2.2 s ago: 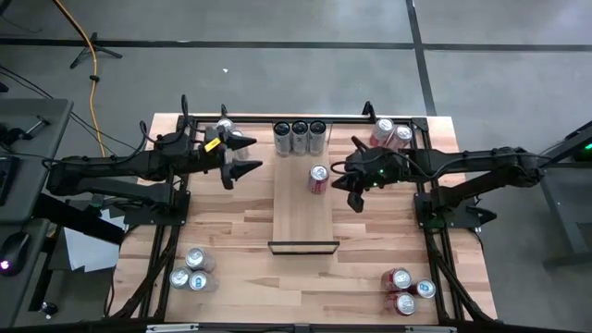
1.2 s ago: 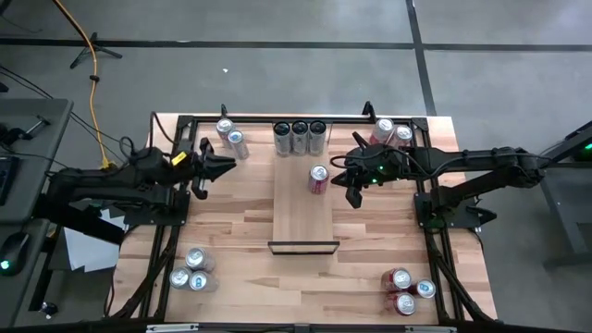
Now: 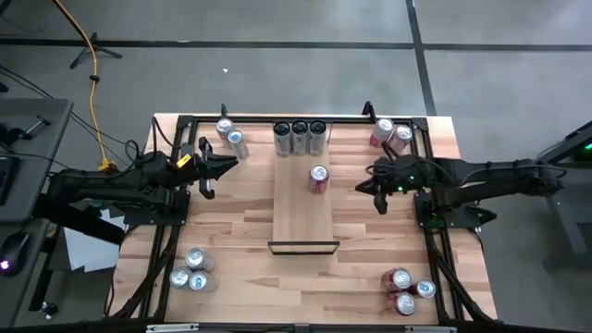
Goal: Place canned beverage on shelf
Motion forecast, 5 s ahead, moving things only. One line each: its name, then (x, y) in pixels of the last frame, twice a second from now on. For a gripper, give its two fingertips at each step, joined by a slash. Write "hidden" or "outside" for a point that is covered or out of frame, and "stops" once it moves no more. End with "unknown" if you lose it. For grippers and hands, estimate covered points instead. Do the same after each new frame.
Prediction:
red soda can: (318, 179) (318, 179) (318, 179) (314, 181) (313, 183) (312, 183) (306, 182) (301, 179) (300, 177) (296, 172) (294, 171)
robot's right gripper: (355, 188)/(355, 188) (344, 183)/(344, 183) (332, 175)/(332, 175) (326, 177)/(326, 177) (324, 182)/(324, 182) (321, 186)/(321, 186) (314, 186)/(314, 186) (303, 187)/(303, 187) (309, 181)/(309, 181) (305, 174)/(305, 174) (304, 173)/(304, 173)

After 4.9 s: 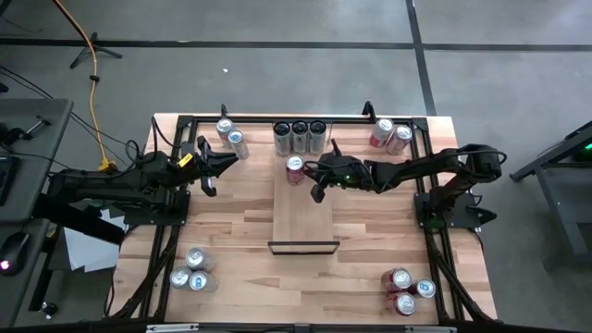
red soda can: (295, 171) (289, 167) (285, 162) stops
robot's right gripper: (304, 172)/(304, 172) (294, 174)/(294, 174) (292, 166)/(292, 166) (294, 159)/(294, 159) (291, 165)/(291, 165) (314, 162)/(314, 162) (326, 161)/(326, 161) (326, 160)/(326, 160) (326, 159)/(326, 159) (326, 159)/(326, 159) (325, 167)/(329, 153)

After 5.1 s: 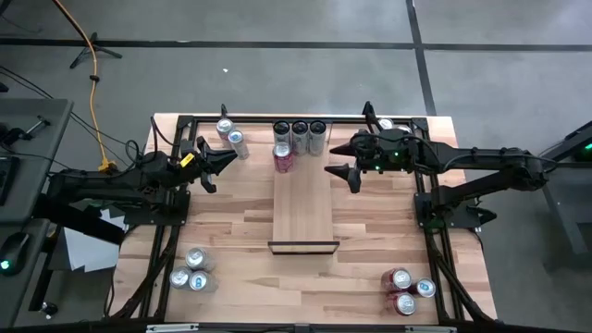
red soda can: (396, 279) (396, 279) (396, 279) (396, 279) (396, 279) (396, 279) (396, 279) (395, 277) (388, 266) (367, 229) (359, 205)
robot's left gripper: (236, 152)/(236, 153) (236, 153)/(236, 154) (241, 167)/(241, 167) stops
robot's right gripper: (325, 168)/(330, 152) (325, 169)/(331, 151) (330, 184)/(335, 170) (383, 257)/(402, 247) (392, 281)/(415, 273) (392, 287)/(407, 269) (400, 290)/(401, 266) (398, 281)/(397, 257) (385, 264)/(392, 247) (359, 230)/(376, 224) (352, 207)/(368, 202)

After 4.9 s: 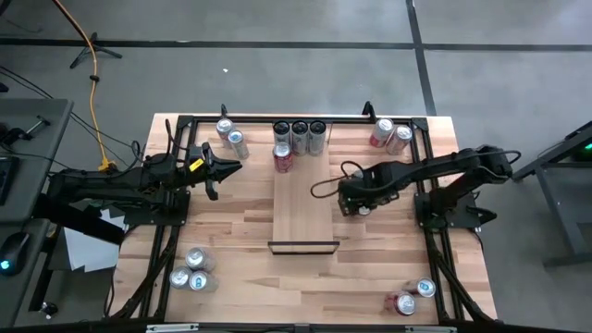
red soda can: (359, 205) (358, 202) (357, 201) (357, 201) (357, 201) (357, 201) (357, 201) (356, 201) (356, 195) (336, 180) (312, 163)
robot's right gripper: (353, 209)/(369, 204) (351, 202)/(368, 196) (351, 201)/(367, 195) (349, 199)/(369, 193) (346, 198)/(359, 182) (359, 201)/(362, 179) (361, 206)/(359, 184) (359, 209)/(360, 189) (358, 206)/(359, 190) (337, 179)/(343, 162) (311, 166)/(316, 150)

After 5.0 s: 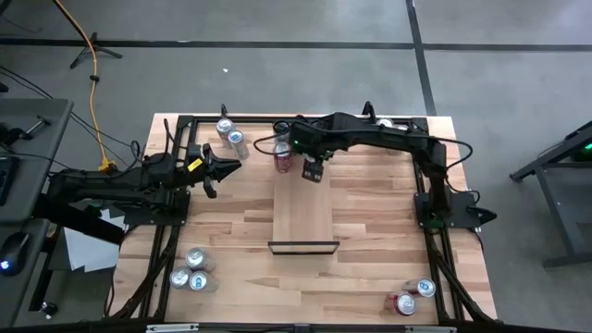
robot's right gripper: (311, 166)/(316, 150) (306, 161)/(313, 145) (302, 165)/(309, 147) (309, 163)/(314, 144) (329, 175)/(333, 167) (309, 173)/(309, 173) (311, 168)/(311, 168) (317, 165)/(317, 165) (316, 161)/(316, 161) stops

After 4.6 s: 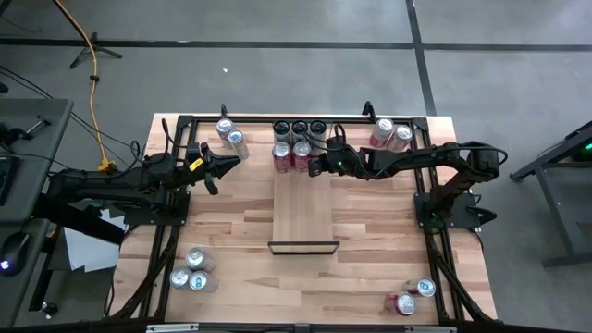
robot's left gripper: (239, 158)/(239, 158) (238, 156)/(238, 156) (246, 147)/(246, 147) (246, 146)/(246, 146) (246, 146)/(246, 146) (246, 148)/(246, 148) (246, 148)/(246, 148) (248, 155)/(248, 155) stops
robot's right gripper: (313, 158)/(313, 158) (319, 159)/(319, 159) (338, 151)/(338, 151) (335, 152)/(335, 152) (335, 152)/(335, 152) (335, 152)/(335, 152) (330, 170)/(331, 167) (328, 238)/(331, 229) (370, 303)/(378, 289) (387, 323)/(394, 306) (393, 314)/(405, 291)

